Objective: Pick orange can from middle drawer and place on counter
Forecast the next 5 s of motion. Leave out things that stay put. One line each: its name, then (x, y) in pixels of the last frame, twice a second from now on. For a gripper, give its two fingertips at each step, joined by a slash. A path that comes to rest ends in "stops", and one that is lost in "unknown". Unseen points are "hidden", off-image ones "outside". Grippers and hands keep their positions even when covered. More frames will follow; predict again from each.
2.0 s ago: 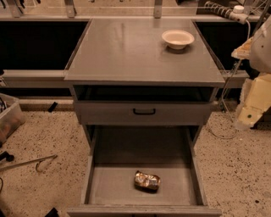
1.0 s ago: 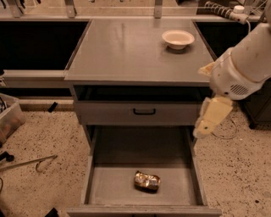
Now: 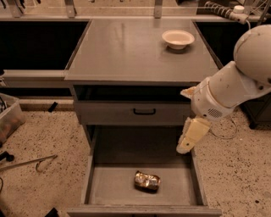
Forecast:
robot gripper with yellow fingers: (180, 151)/(181, 93) (173, 163)/(175, 109) (166, 176)/(170, 125) (157, 186)/(163, 138) (146, 191)/(154, 146) (143, 189)/(153, 147) (140, 187)/(152, 147) (140, 193)/(151, 156) (137, 198)/(149, 161) (134, 198)/(143, 166) (135, 191)/(138, 175)

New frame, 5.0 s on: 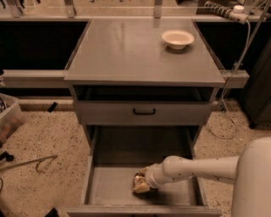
orange can: (146, 183) (139, 164) (133, 145) (126, 124) (131, 122) (131, 113) (128, 88) (131, 65) (133, 56) (135, 56) (136, 58)
robot gripper with yellow fingers: (135, 191)/(138, 175) (127, 171)/(131, 155) (120, 152)/(124, 136) (113, 132)/(118, 115) (117, 133)/(122, 112) (117, 123)/(121, 103) (113, 100)/(119, 78) (115, 78)/(120, 55) (118, 69)/(123, 47) (121, 67)/(126, 47) (123, 69)/(127, 50)

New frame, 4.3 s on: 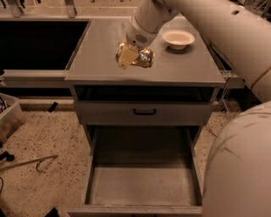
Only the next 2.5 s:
robot gripper with yellow fingers: (121, 67)/(125, 47) (122, 68)/(126, 49) (123, 70)/(127, 51) (124, 71)/(128, 51) (125, 74)/(130, 48) (126, 76)/(132, 44)

